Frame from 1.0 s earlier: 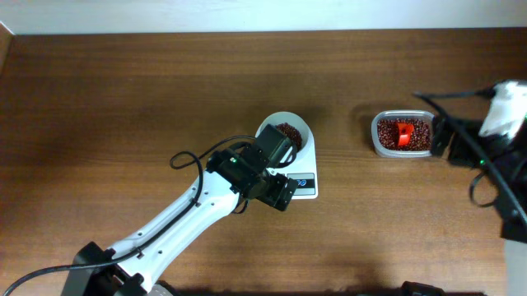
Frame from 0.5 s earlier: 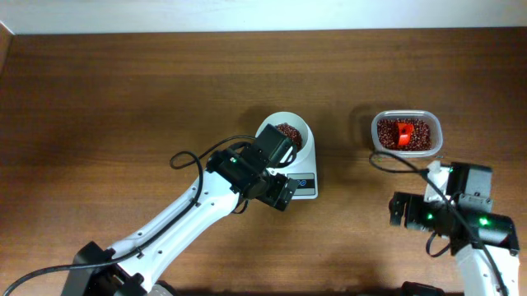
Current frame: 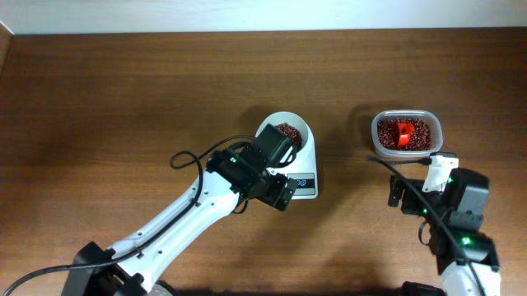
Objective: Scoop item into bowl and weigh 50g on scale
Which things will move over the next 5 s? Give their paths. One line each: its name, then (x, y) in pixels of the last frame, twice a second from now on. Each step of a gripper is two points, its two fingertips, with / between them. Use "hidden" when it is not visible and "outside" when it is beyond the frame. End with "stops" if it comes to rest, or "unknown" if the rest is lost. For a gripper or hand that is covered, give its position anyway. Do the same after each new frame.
robot's left gripper: (251, 175)/(287, 193) (251, 175)/(287, 193) (251, 175)/(287, 193) (251, 175)/(287, 193) (251, 175)/(287, 193) (251, 175)/(287, 193) (249, 167)/(287, 186) (209, 184)/(252, 207) (206, 181)/(246, 204) (181, 178)/(223, 186) (165, 178)/(209, 185)
robot's right gripper: (393, 176)/(433, 180) (381, 181)/(420, 179) (374, 184)/(416, 178) (377, 181)/(421, 175) stops

